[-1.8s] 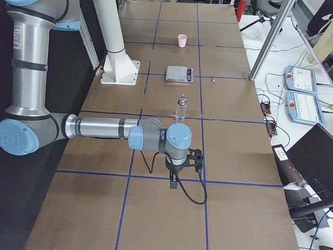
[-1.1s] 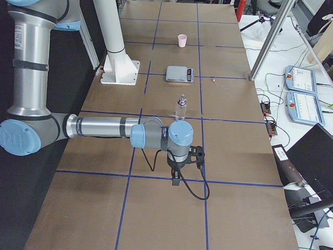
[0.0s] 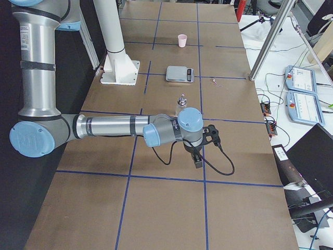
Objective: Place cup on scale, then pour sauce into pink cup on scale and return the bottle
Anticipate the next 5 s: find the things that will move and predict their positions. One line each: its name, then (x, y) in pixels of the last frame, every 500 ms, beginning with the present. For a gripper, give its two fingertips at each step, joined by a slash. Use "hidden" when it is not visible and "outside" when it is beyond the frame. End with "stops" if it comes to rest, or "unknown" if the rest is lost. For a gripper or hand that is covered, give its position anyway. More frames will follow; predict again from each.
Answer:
pink cup: (182, 41) (182, 41) (182, 41) (182, 41) (182, 41) (182, 41) (182, 41) (184, 43) (187, 47) (188, 54) (185, 62)
robot's left gripper: outside outside/(191, 0) (193, 13)/(190, 16) (188, 25)/(185, 29) (187, 33)/(186, 35) (185, 35)/(184, 38) (184, 37)/(184, 38) (186, 38)/(186, 38) (191, 42)/(191, 42) (190, 50)/(190, 51) (185, 59)/(185, 59)

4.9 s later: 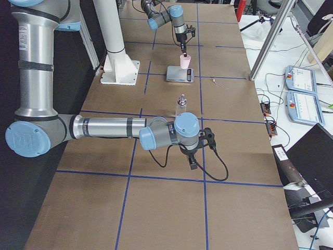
pink cup: (185, 61) (182, 64) (180, 66) stops
robot's left gripper: (186, 57)/(186, 58) (182, 61)/(182, 61) (181, 62)/(180, 62) (181, 58)/(180, 62) (187, 43)/(185, 49) (197, 28)/(194, 35) (199, 15)/(199, 21) outside/(194, 4) outside stops
robot's right gripper: (187, 147)/(192, 165) (187, 147)/(192, 165) (187, 148)/(192, 165) (186, 148)/(191, 165) (186, 147)/(191, 164) (184, 145)/(189, 163) (184, 145)/(188, 162) (185, 139)/(189, 157) (184, 120)/(187, 137) (178, 97)/(178, 111) (170, 95)/(169, 107)

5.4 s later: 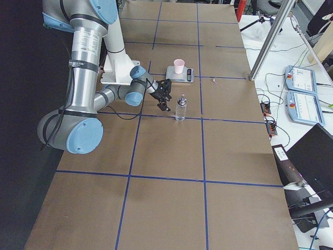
clear glass sauce bottle: (181, 109) (181, 109) (181, 109) (181, 109) (182, 108) (183, 107) (184, 102) (185, 98) (186, 94) (186, 89) (185, 82)
robot's right gripper: (171, 100)/(170, 111) (176, 103)/(175, 114) (179, 104)/(179, 115) (183, 102)/(182, 113) (185, 102)/(184, 113) (187, 104)/(186, 112) (188, 99)/(188, 107) (189, 90)/(190, 95) (189, 86)/(192, 91) (190, 86)/(192, 90) (189, 79)/(191, 81)

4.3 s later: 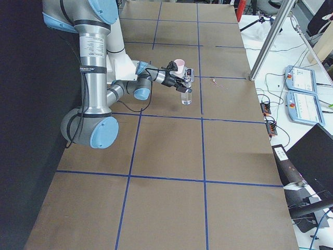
clear glass sauce bottle: (187, 91) (185, 85) (183, 78) (183, 74) (185, 74) (186, 74) (187, 75) (188, 72) (188, 70) stops
robot's right gripper: (189, 86)/(191, 91) (190, 81)/(193, 84) (186, 76)/(188, 75) (185, 75)/(187, 71) (187, 73)/(189, 69) (188, 76)/(190, 70) (189, 75)/(191, 69) (190, 72)/(192, 64) stops

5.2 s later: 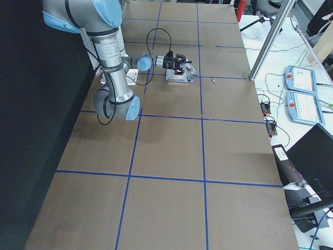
clear glass sauce bottle: (188, 69) (188, 71) (187, 73) (185, 75) (183, 77) (183, 85) (182, 94) (181, 100) (180, 104) stops
robot's right gripper: (190, 72)/(192, 63) (190, 71)/(192, 63) (189, 72)/(191, 67) (188, 73)/(190, 72) (186, 73)/(188, 76) (186, 82)/(188, 87) (186, 90)/(186, 97) (184, 98)/(184, 105) (184, 101)/(184, 108) stops

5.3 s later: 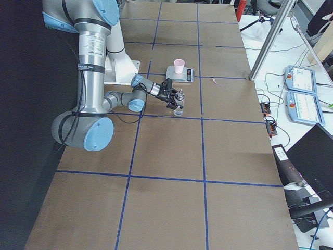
robot's right gripper: (183, 100)/(183, 108) (183, 100)/(183, 108) (182, 100)/(182, 108) (182, 101)/(181, 108) (182, 101)/(181, 108) (181, 101)/(180, 110) (179, 100)/(178, 110) (175, 99)/(175, 109) (171, 100)/(171, 110) (166, 105)/(166, 115) (167, 111)/(168, 121)

